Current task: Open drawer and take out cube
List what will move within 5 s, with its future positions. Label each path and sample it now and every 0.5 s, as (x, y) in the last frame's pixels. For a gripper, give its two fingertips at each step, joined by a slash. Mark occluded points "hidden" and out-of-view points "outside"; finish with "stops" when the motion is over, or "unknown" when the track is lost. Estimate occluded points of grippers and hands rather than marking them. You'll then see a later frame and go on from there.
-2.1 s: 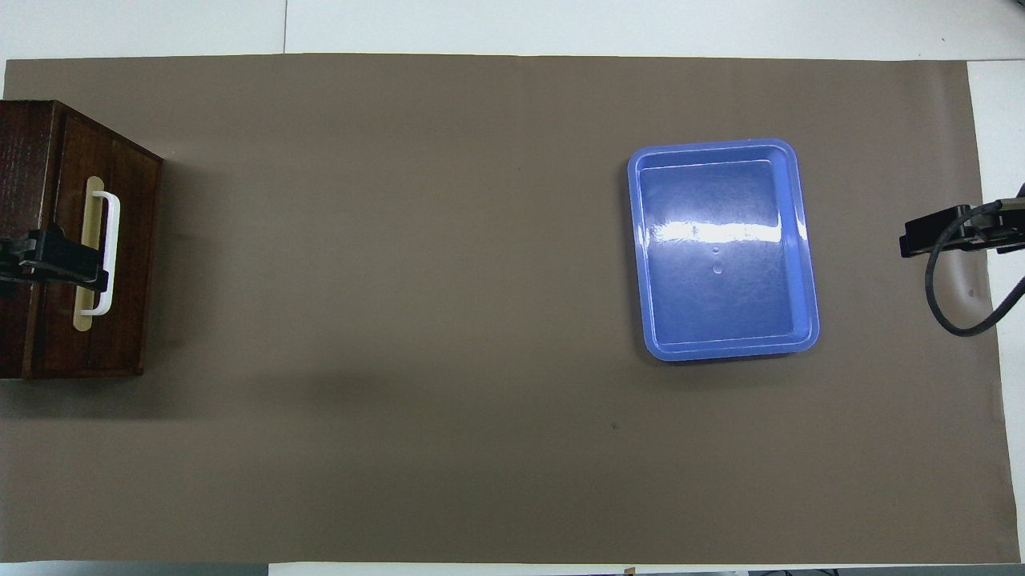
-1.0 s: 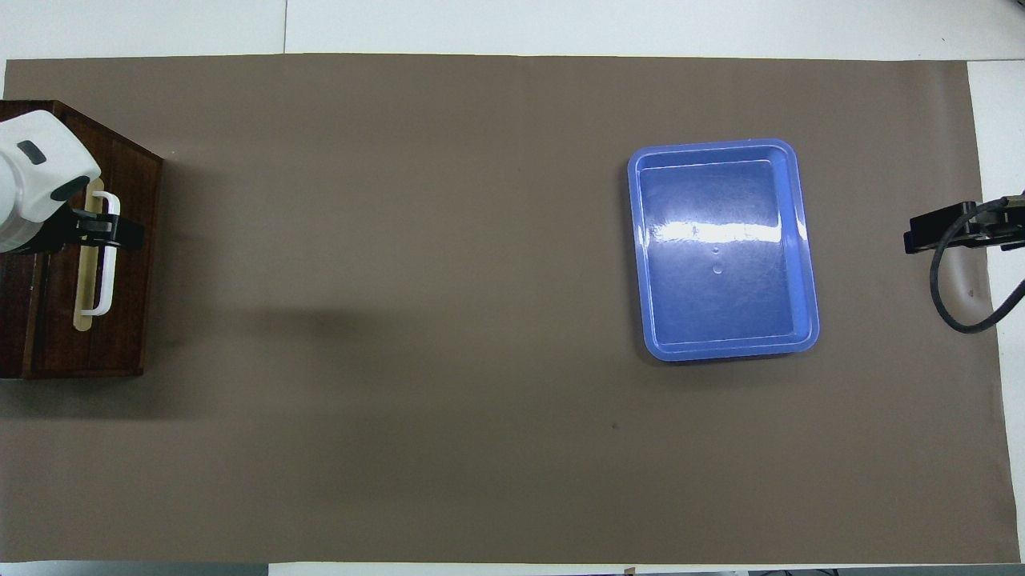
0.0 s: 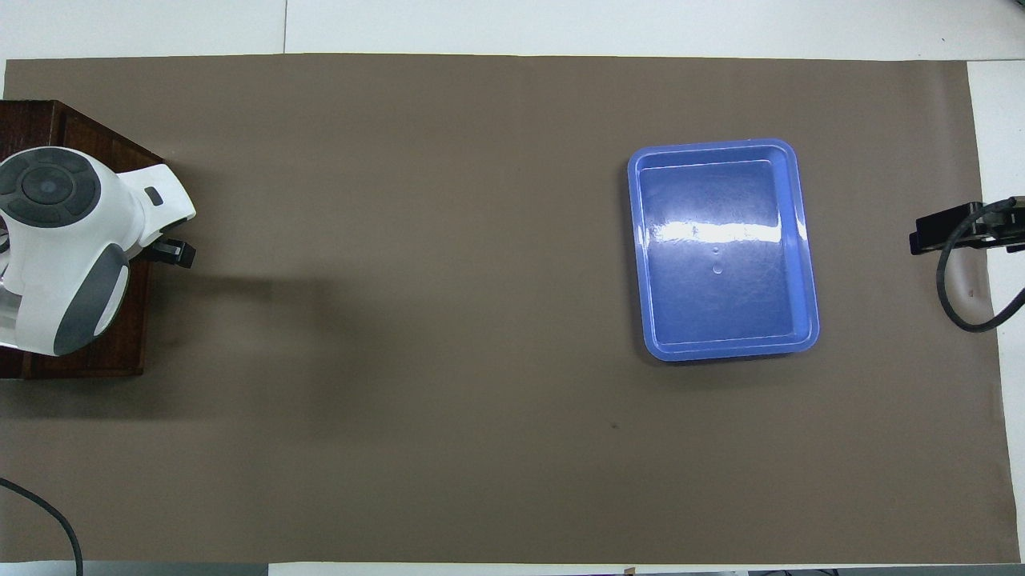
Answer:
wooden drawer with white handle: (83, 250) (102, 245) (125, 245) stops
yellow cube: hidden hidden hidden (138, 264) (138, 264) (139, 263) (135, 240) (240, 227) (390, 249) (491, 283) (501, 283)
robot's left gripper: (169, 254)/(97, 237) (238, 240)/(169, 230) (286, 241)/(218, 235) (184, 185)/(104, 203) (147, 206)/(89, 248) (154, 227)/(103, 270) (130, 218)/(99, 246) (227, 193)/(202, 232) (397, 216)/(396, 261) (470, 271)/(480, 311) (474, 267)/(488, 305)
robot's right gripper: (1009, 240)/(918, 242) (1010, 241)/(920, 243) (1007, 241)/(918, 242) (1010, 241)/(920, 242) (1013, 241)/(924, 242) (1020, 242)/(931, 241) (1009, 247)/(921, 241) (842, 274)/(778, 230) (658, 265)/(625, 202) (559, 276)/(541, 212) (521, 301)/(500, 240)

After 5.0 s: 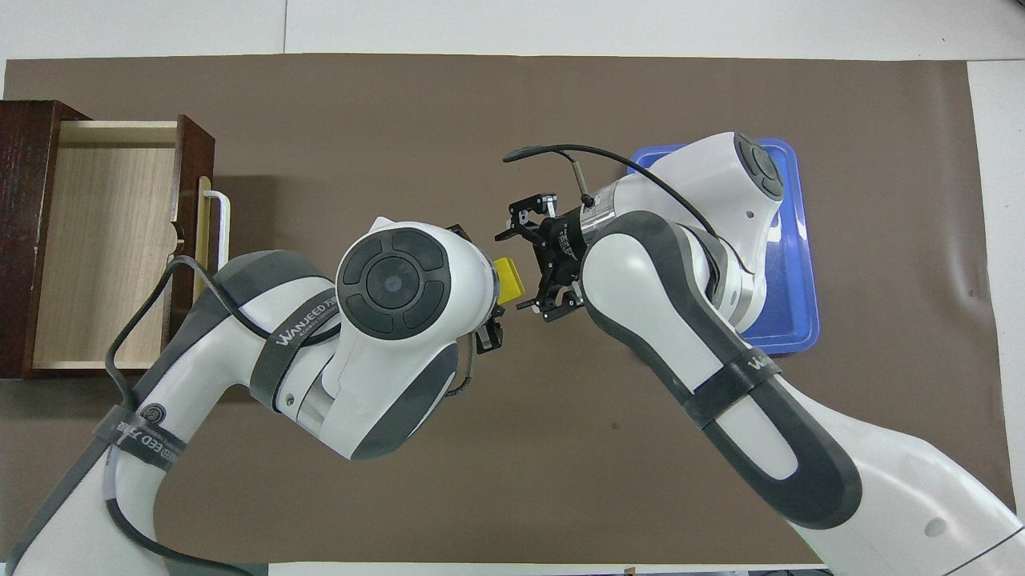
wooden drawer with white handle: (125, 245) (125, 245) (125, 245) (125, 245) (125, 245) (125, 245) (125, 245) (110, 247) (87, 250) stops
yellow cube: (501, 283) (504, 285) (506, 287) (507, 290) (506, 293) (548, 272) (666, 232) (704, 216) (696, 194) (675, 193) (667, 200)
robot's left gripper: (474, 267)/(488, 305) (476, 269)/(490, 306) (477, 270)/(490, 308) (478, 276)/(491, 314) (478, 276)/(491, 314) (386, 227)/(399, 295) (244, 204)/(237, 269) (158, 201)/(143, 266) (80, 205)/(61, 270) (96, 197)/(72, 262) (131, 230)/(64, 291)
robot's right gripper: (520, 302)/(500, 240) (523, 326)/(500, 263) (525, 327)/(502, 265) (516, 308)/(503, 270) (516, 307)/(503, 270) (534, 302)/(522, 264) (682, 246)/(676, 207) (718, 264)/(712, 228) (706, 213)/(704, 178) (669, 206)/(669, 173) (665, 222)/(664, 191)

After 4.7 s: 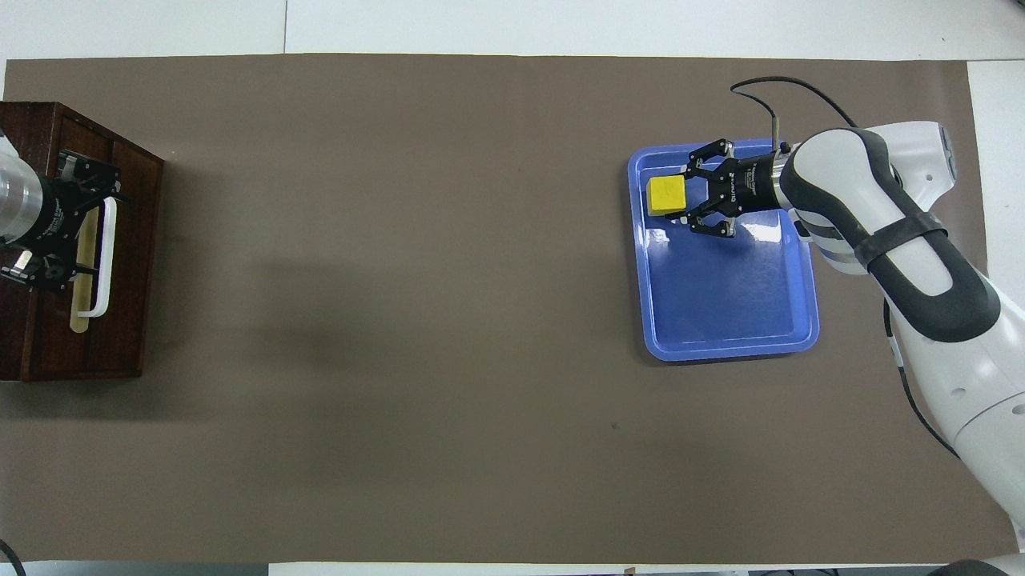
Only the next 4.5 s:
robot's left gripper: (115, 197)/(85, 263) (126, 238)/(48, 291) (139, 267)/(54, 295) (136, 272)/(49, 288) (145, 278)/(58, 287) (155, 279)/(68, 286) (148, 262)/(61, 268) stops
robot's right gripper: (667, 212)/(666, 180) (665, 223)/(664, 191) (670, 233)/(668, 192) (677, 234)/(675, 180) (708, 220)/(698, 160) (826, 218)/(780, 169) (937, 216)/(859, 214) (992, 255)/(905, 260) (993, 265)/(907, 268) (1004, 264)/(916, 267)

